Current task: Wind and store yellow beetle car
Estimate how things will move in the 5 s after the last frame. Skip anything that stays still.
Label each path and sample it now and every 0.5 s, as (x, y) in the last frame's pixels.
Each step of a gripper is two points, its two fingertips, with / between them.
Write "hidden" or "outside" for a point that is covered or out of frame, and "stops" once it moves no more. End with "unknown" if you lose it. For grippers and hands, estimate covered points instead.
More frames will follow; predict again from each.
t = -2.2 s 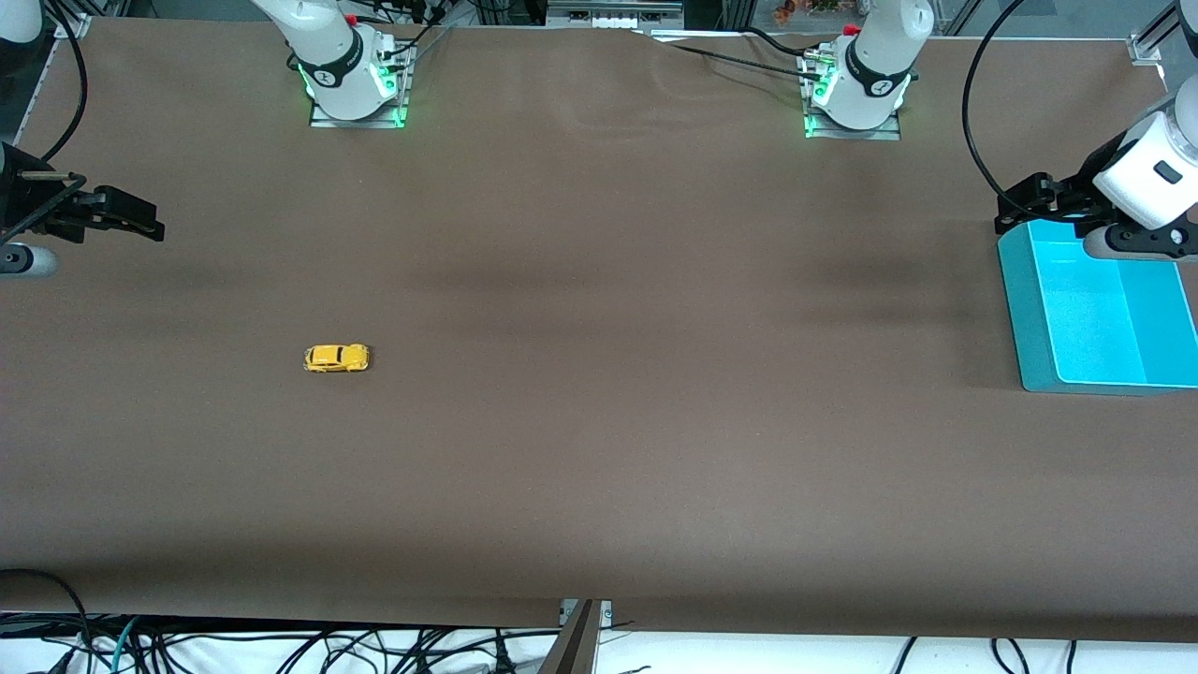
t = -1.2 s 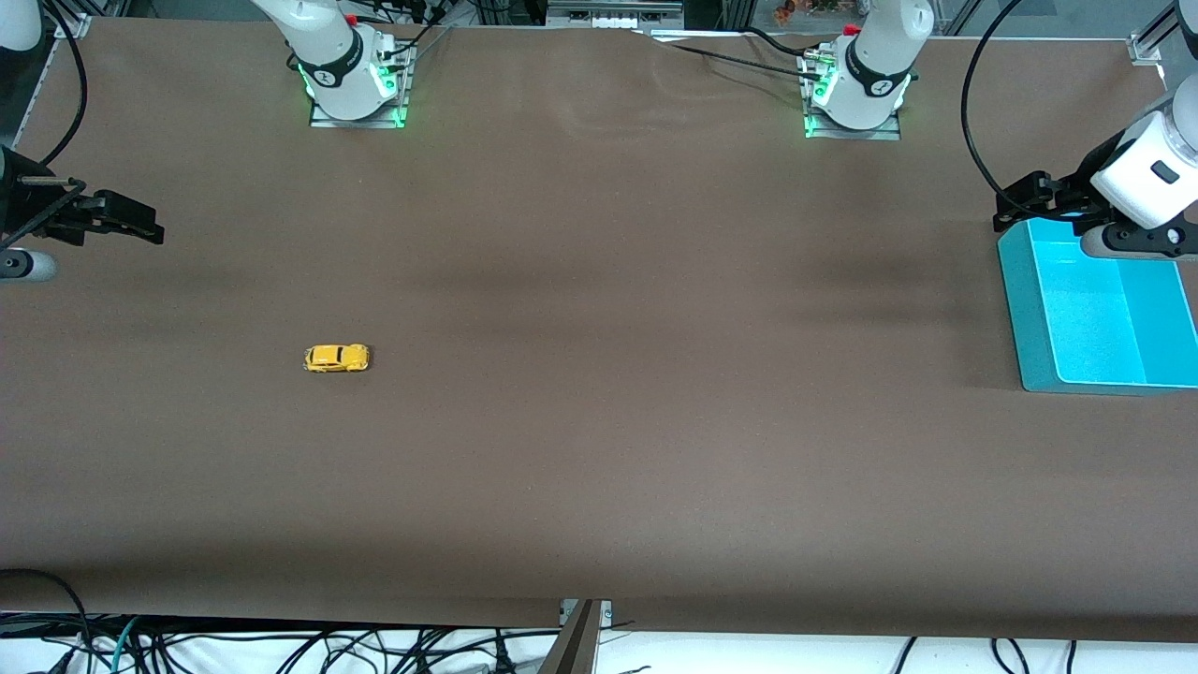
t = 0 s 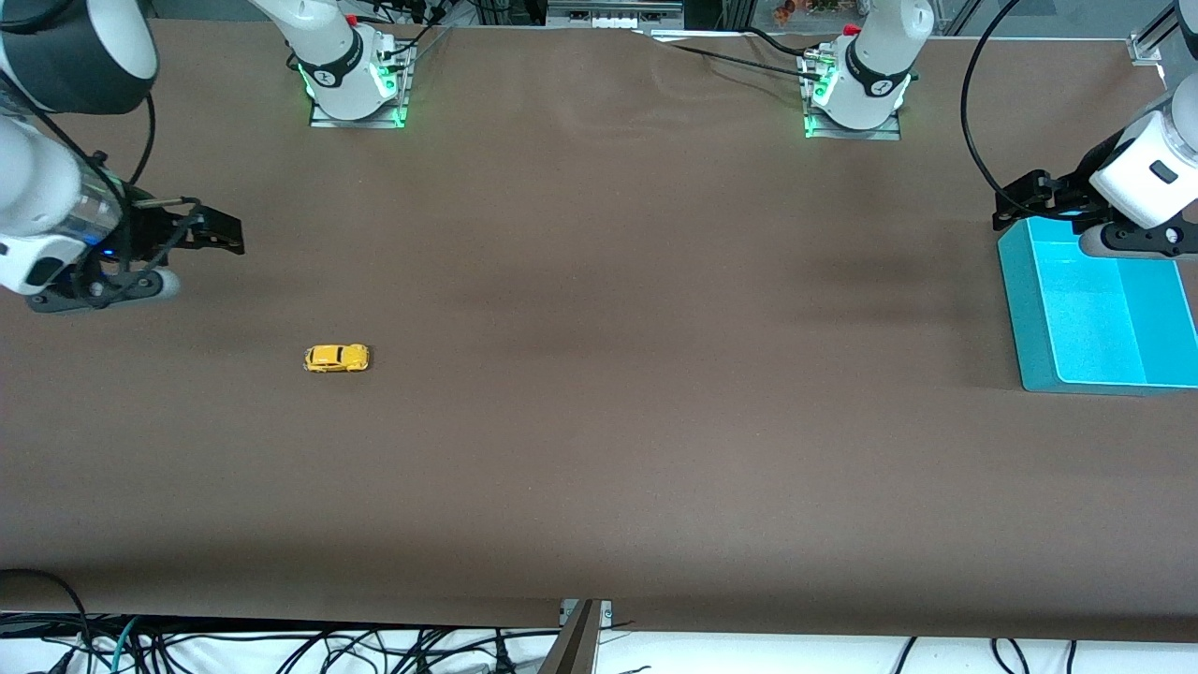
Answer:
yellow beetle toy car: (337, 358) (337, 358) (337, 358) (337, 358) (337, 358) (337, 358) (337, 360) (309, 362) (262, 363) (222, 361) (294, 361)
robot's right gripper: (167, 257)/(236, 246) (210, 282)/(271, 254) (265, 353)/(300, 304) (296, 379)/(312, 328) (315, 385)/(323, 336) (325, 385)/(331, 339) (331, 374)/(333, 354) (318, 375)/(321, 355) (246, 373)/(251, 354) (211, 372)/(217, 353) (220, 384)/(230, 344)

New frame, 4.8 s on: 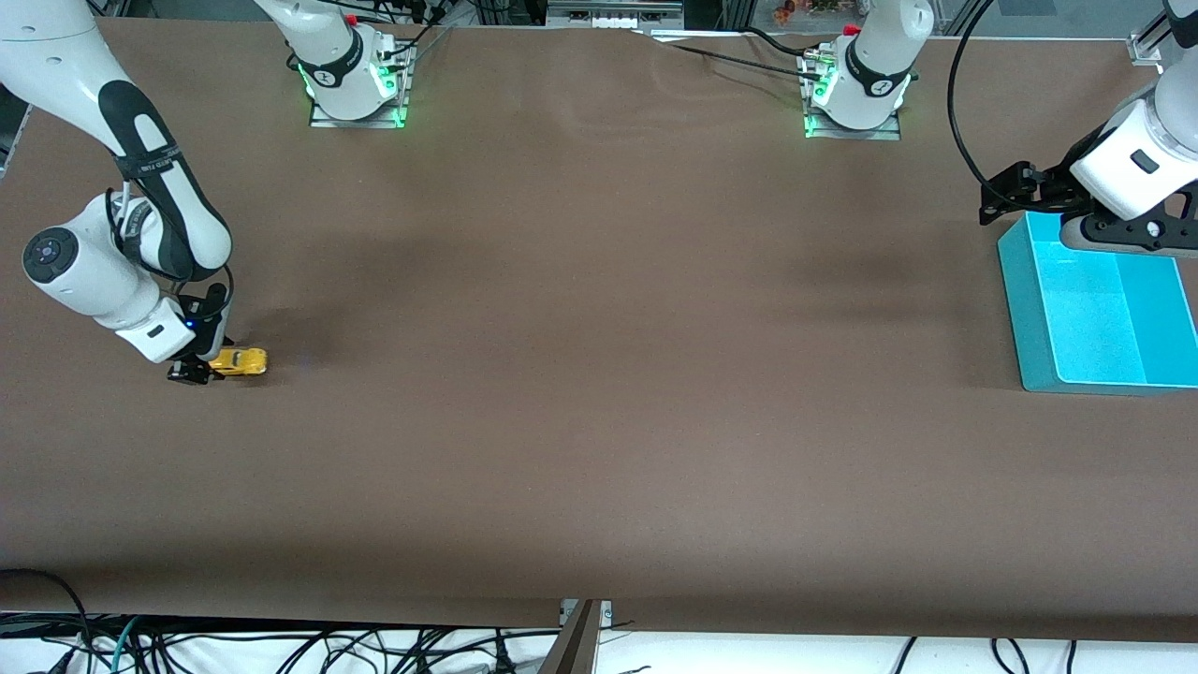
yellow beetle toy car: (236, 361) (426, 361) (736, 363) (930, 357) (981, 356) stops
robot's left gripper: (986, 217)/(1059, 222) (986, 217)/(1059, 222) (986, 217)/(1059, 222) (986, 217)/(1059, 222) (985, 216)/(1059, 221) (971, 214)/(1038, 231) (1000, 247)/(1057, 277) (1007, 278)/(1050, 318) (984, 308)/(1008, 353) (979, 324)/(994, 370) (977, 327)/(991, 370)
robot's right gripper: (222, 379)/(229, 348) (215, 392)/(226, 346) (195, 396)/(220, 347) (177, 384)/(220, 340) (166, 356)/(220, 326) (145, 307)/(209, 295) (121, 264)/(190, 254) (98, 256)/(171, 247) (79, 236)/(152, 232) stops

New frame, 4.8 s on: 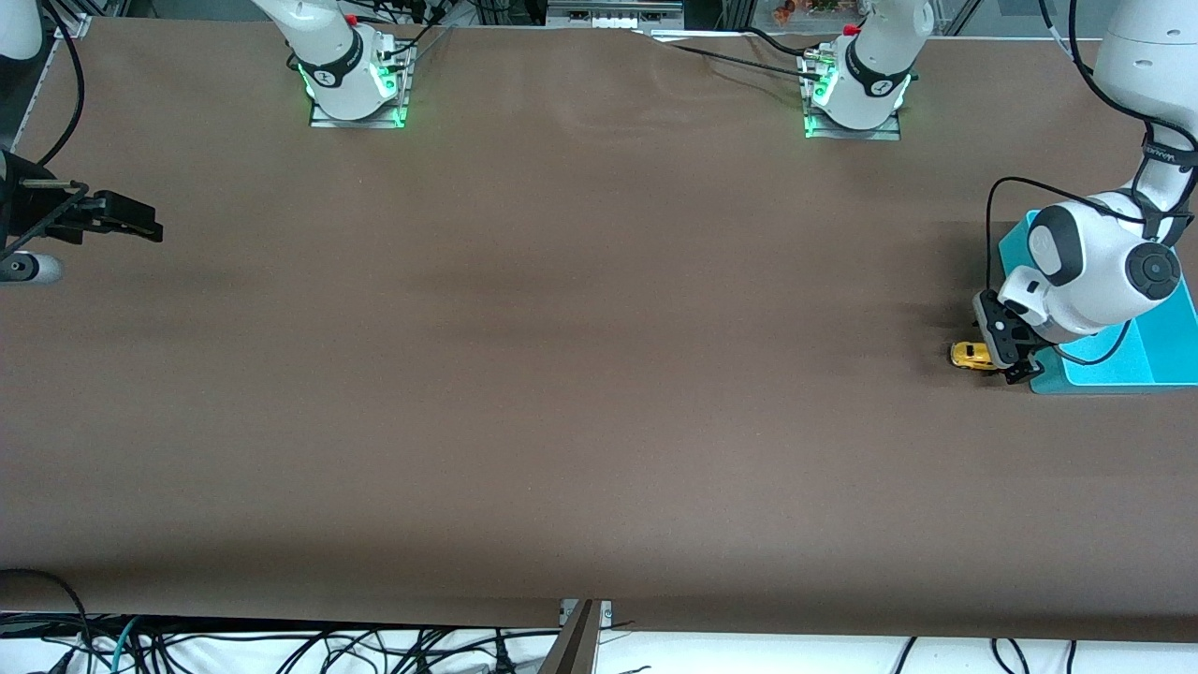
yellow beetle toy car: (981, 356) (982, 354) (988, 344) (1040, 304) (1116, 278) (1092, 284) (1074, 293) (1073, 294) (1073, 294) (1073, 294) hidden
robot's left gripper: (979, 327)/(994, 372) (977, 340)/(984, 363) (985, 338)/(988, 361) (1041, 294)/(1041, 321) (1139, 262)/(1142, 288) (1092, 274)/(1097, 296) (1069, 282)/(1075, 310) (1103, 265)/(1113, 312) (1140, 260)/(1145, 317) (1072, 278)/(1090, 338) (993, 292)/(1036, 345)

